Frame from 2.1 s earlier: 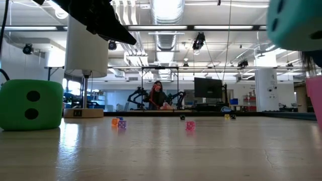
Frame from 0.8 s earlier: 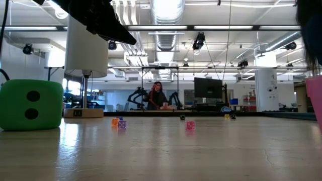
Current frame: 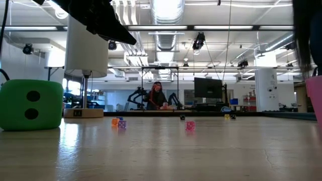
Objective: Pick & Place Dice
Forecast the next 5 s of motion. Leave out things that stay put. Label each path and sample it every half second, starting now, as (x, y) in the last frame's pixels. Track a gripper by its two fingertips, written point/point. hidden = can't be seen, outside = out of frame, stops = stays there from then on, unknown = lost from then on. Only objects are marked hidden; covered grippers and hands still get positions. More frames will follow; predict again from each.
robot's left gripper: (135, 43)/(135, 42) (135, 43)/(135, 42) (135, 43)/(135, 42) (135, 43)/(135, 42) (135, 43)/(135, 42) (135, 42)/(135, 42) (135, 43)/(135, 42) (126, 39)/(126, 38) (89, 39)/(89, 39) outside outside
robot's right gripper: outside outside outside outside outside/(270, 23) outside/(255, 19) outside/(249, 15) (242, 11)/(243, 25) (240, 15)/(242, 28) stops

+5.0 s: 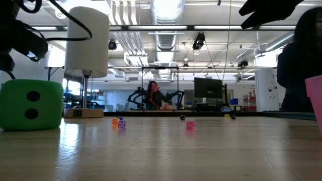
large green foam die: (30, 105) (42, 105) (93, 106) (121, 106) (147, 106) (151, 106) stops
small blue die: (120, 120) (120, 120) (120, 120) (142, 120) (169, 120) (172, 120) stops
robot's left gripper: outside (13, 101)/(13, 101) (74, 96)/(74, 96) (106, 102)/(107, 103) (132, 101)/(132, 101) (133, 82)/(134, 81) (127, 47)/(127, 47) (123, 40)/(123, 39) (124, 40)/(123, 39) (123, 40)/(123, 39) (124, 38)/(123, 37)
robot's right gripper: (240, 14)/(242, 28) (240, 15)/(242, 28) (240, 14)/(241, 27) (239, 13)/(241, 27) (239, 13)/(241, 27) (239, 13)/(241, 27) (239, 13)/(241, 27) (239, 13)/(241, 27) (236, 22)/(236, 34) (213, 39)/(218, 49) (193, 46)/(199, 57)

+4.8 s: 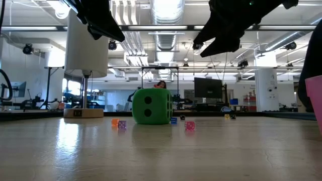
robot's left gripper: (123, 40)/(123, 39) (118, 34)/(118, 33) (113, 35)/(113, 34) (107, 38)/(106, 37) stops
robot's right gripper: (195, 43)/(201, 55) (187, 59)/(192, 67) (176, 54)/(181, 63) (173, 49)/(179, 59) (170, 42)/(177, 54) (168, 33)/(173, 49) (167, 34)/(173, 51) (156, 62)/(165, 72) (154, 69)/(163, 74) (155, 81)/(162, 83) (152, 79)/(159, 82)

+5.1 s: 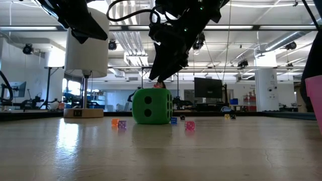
robot's right gripper: (151, 78)/(159, 81) (151, 79)/(159, 82) (153, 81)/(161, 84) (151, 83)/(159, 86) (152, 85)/(160, 88) (153, 86)/(161, 88) (151, 85)/(160, 88) (152, 87)/(160, 89) (150, 83)/(158, 87) (150, 83)/(158, 87) (148, 93)/(157, 96)

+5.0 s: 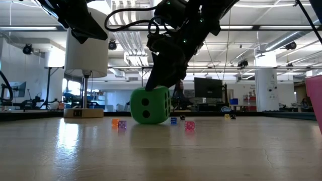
robot's right gripper: (148, 93)/(157, 96) (150, 87)/(158, 89) (151, 88)/(159, 90) (150, 84)/(157, 87) (153, 87)/(160, 89) (156, 90)/(162, 91) (156, 90)/(162, 92) (155, 90)/(160, 91) (155, 88)/(160, 89) (157, 91)/(161, 91) (159, 93)/(163, 93)

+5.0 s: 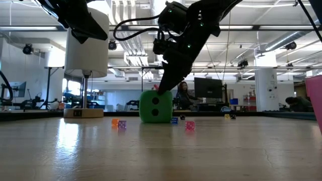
large green foam die: (156, 107) (155, 107) (155, 106) (154, 106) (154, 106) (154, 106) (153, 105) (168, 82) (193, 44) (238, 13) (284, 1)
robot's right gripper: (159, 93)/(163, 93) (161, 97)/(164, 96) (159, 99)/(163, 99) (159, 99)/(163, 99) (158, 98)/(164, 99) (158, 99)/(164, 99) (157, 98)/(163, 98) (156, 80)/(160, 82) (188, 28)/(188, 38) outside/(239, 11) outside

